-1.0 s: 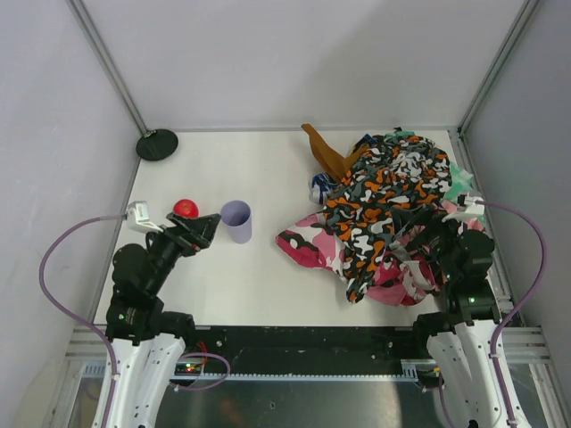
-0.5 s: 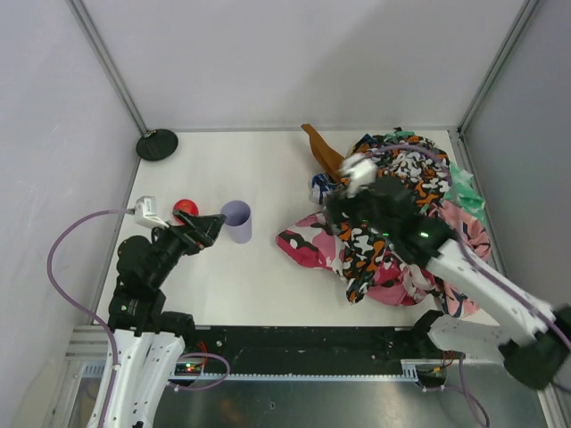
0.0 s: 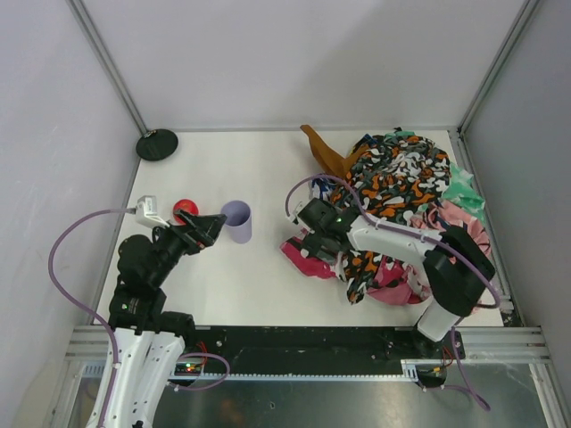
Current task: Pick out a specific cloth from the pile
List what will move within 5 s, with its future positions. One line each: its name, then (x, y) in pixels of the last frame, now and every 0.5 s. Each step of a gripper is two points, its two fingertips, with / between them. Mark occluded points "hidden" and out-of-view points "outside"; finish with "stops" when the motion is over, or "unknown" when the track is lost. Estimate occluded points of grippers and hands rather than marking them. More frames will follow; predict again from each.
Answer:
brown cloth: (357, 174) (359, 172) (359, 174) (363, 176) (357, 176) (318, 171) (270, 174) (259, 188) (268, 202) (273, 202) (275, 202)
orange and black camouflage cloth: (386, 198) (393, 194) (395, 195) (399, 196) (401, 192) (406, 178) (411, 174) (408, 174) (406, 174) stops
magenta camouflage cloth: (360, 264) (366, 263) (371, 267) (376, 267) (381, 263) (385, 249) (398, 250) (395, 253) (391, 259) stops
blue and white patterned cloth: (341, 178) (343, 176) (344, 178) (344, 179) (343, 177) (335, 159) (326, 154) stops
mint green cloth: (443, 176) (446, 174) (447, 174) (448, 173) (442, 167) (410, 144) (401, 140) stops
light pink patterned cloth: (458, 245) (459, 241) (460, 236) (462, 230) (465, 223) (470, 204) (477, 200) stops
lavender cup: (236, 221) (236, 221) (236, 221) hidden hidden (236, 221) (230, 219) (198, 203) hidden (198, 202) (196, 202)
left gripper: (226, 215)/(212, 244) (227, 209)/(214, 235) (288, 120)/(308, 151) (341, 133)/(346, 161) (338, 151)/(337, 161) (290, 105)/(289, 112) (202, 39)/(202, 50) (230, 57)/(227, 66) (293, 140)/(289, 149) (317, 197)/(309, 225) (312, 216)/(304, 226)
right gripper: (316, 257)/(302, 244) (329, 248)/(315, 235) (338, 256)/(325, 241) (341, 260)/(328, 246) (352, 259)/(338, 245) (385, 246)/(374, 232) (409, 247)/(397, 235) (402, 244)/(390, 229) (378, 227)/(370, 199) (372, 227)/(363, 197) (382, 237)/(375, 210)

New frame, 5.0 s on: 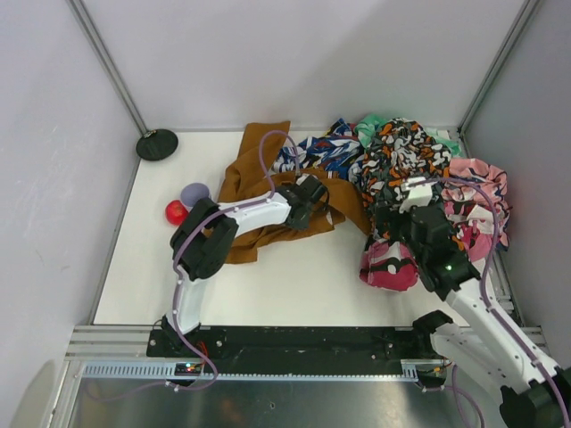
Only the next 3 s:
brown cloth: (275, 202) (284, 178) (361, 121) (390, 181) (392, 197) (311, 205) (265, 249)
left gripper: (311, 217)/(303, 226) (312, 164)/(306, 171) (313, 115)/(307, 125) (354, 149)/(345, 162) (348, 166)/(340, 178) (303, 187)/(297, 195) (293, 241)/(288, 258)
right gripper: (383, 238)/(376, 210) (394, 243)/(389, 217) stops

